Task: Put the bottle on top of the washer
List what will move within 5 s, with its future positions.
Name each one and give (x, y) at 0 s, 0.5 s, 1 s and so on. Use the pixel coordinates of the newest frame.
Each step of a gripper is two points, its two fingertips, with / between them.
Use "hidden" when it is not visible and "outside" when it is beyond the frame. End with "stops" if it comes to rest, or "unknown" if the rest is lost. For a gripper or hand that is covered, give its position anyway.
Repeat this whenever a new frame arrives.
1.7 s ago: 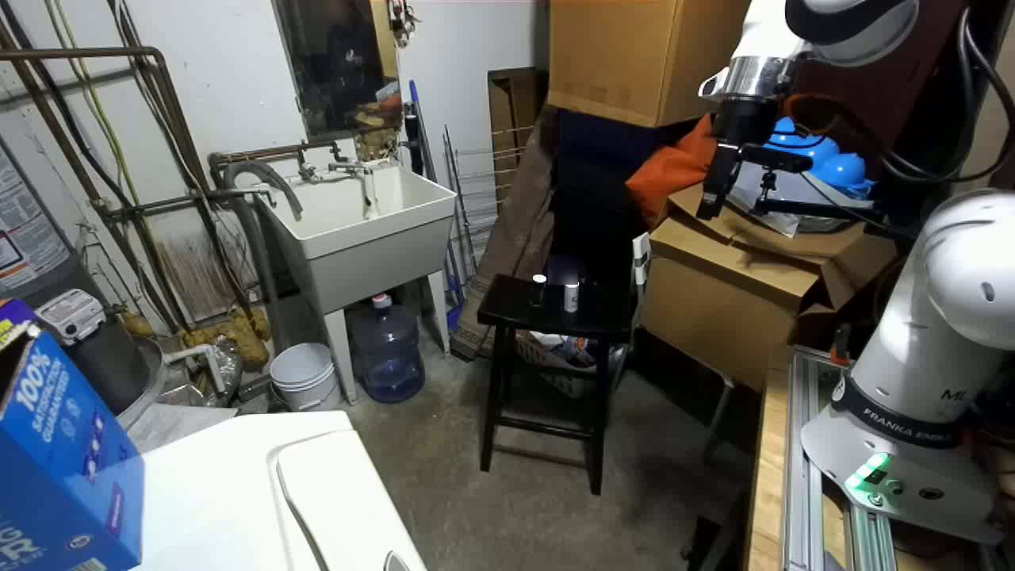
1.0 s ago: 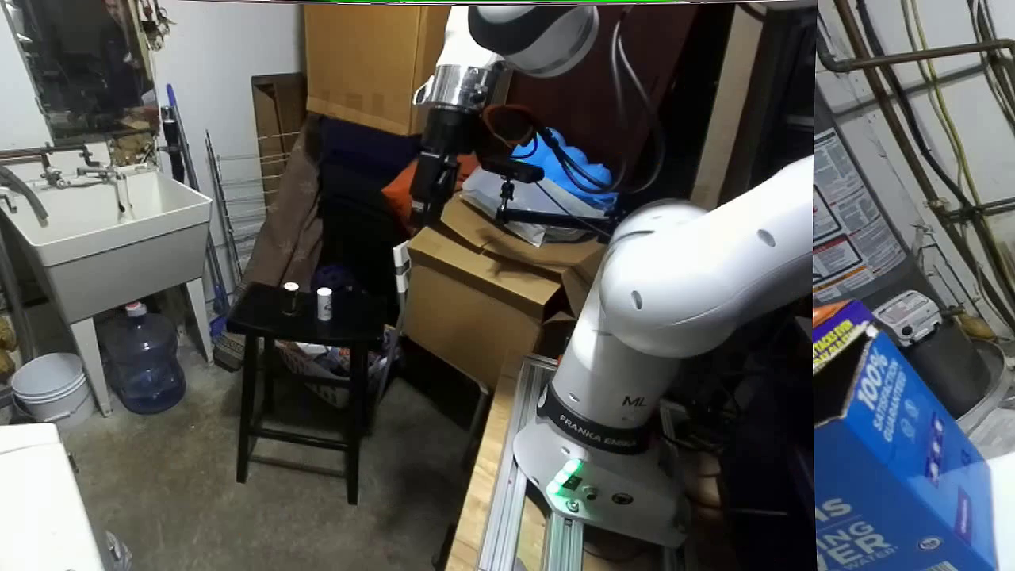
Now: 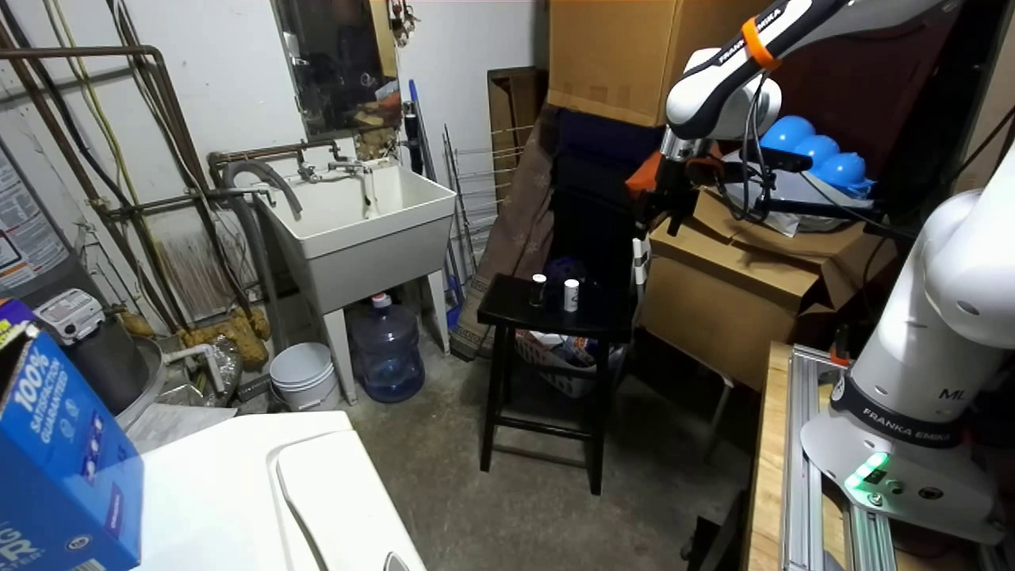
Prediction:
gripper: (671, 236)/(641, 239) (672, 233)/(642, 237) (670, 232)/(640, 236) (652, 232)/(630, 238) (641, 229)/(620, 235) (641, 227)/(617, 234) (621, 256)/(595, 265) (608, 262)/(583, 269) (600, 262)/(575, 268) (589, 270)/(565, 277) (584, 280)/(560, 287)

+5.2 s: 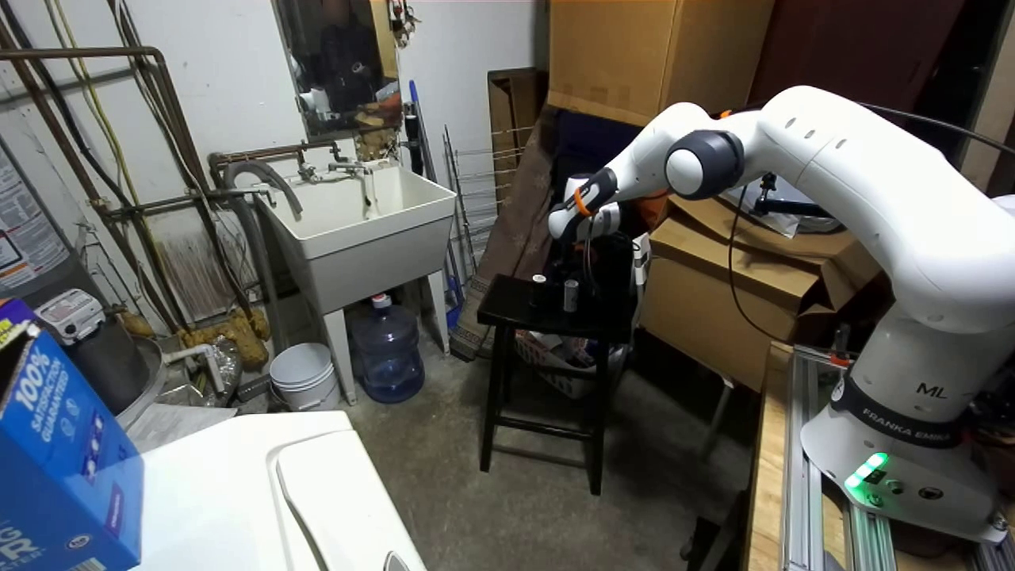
small white bottle: (571, 297) (571, 297) (570, 295) (548, 283) (518, 281) (499, 284) (441, 275) (332, 292) (267, 314) (238, 370) (249, 467)
gripper: (583, 284)/(562, 290) (583, 286)/(566, 291) (580, 287)/(569, 291) (557, 271)/(547, 277) (519, 269)/(512, 276) (519, 274)/(513, 282) (448, 257)/(445, 268) (336, 270)/(336, 284) (259, 301)/(265, 317) (247, 339)/(257, 355) (216, 452)/(245, 465)

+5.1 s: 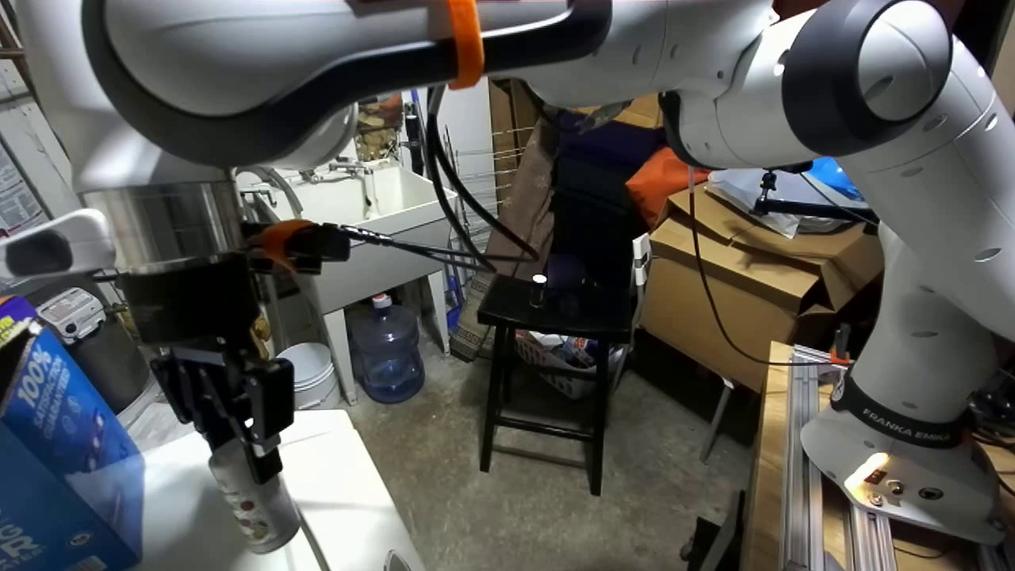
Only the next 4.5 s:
small white bottle: (254, 495) (245, 504) (250, 547) (209, 567) (205, 569) (211, 569) hidden hidden hidden (203, 568)
gripper: (235, 464)/(267, 475) (223, 471)/(256, 483) (239, 524)/(271, 542) (169, 541)/(201, 565) (169, 540)/(196, 568) (198, 556)/outside (198, 562)/outside (206, 559)/outside (179, 529)/outside (199, 423)/(175, 523)

